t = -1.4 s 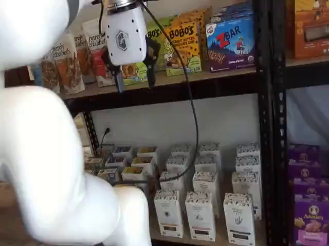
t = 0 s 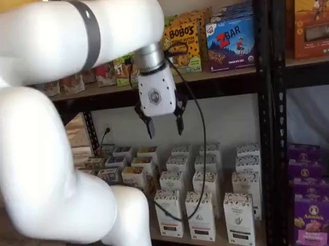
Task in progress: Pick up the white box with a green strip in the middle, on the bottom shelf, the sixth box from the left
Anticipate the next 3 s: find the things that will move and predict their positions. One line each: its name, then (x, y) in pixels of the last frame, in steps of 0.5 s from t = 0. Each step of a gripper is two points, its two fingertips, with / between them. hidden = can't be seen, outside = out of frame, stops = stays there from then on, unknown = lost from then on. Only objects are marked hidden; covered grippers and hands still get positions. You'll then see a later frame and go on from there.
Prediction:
gripper: (154, 134)/(180, 130) (167, 156)/(192, 152) (177, 173)/(201, 171) (184, 181)/(207, 180) (188, 185)/(211, 184) (191, 195)/(213, 193) (200, 196)/(221, 195)

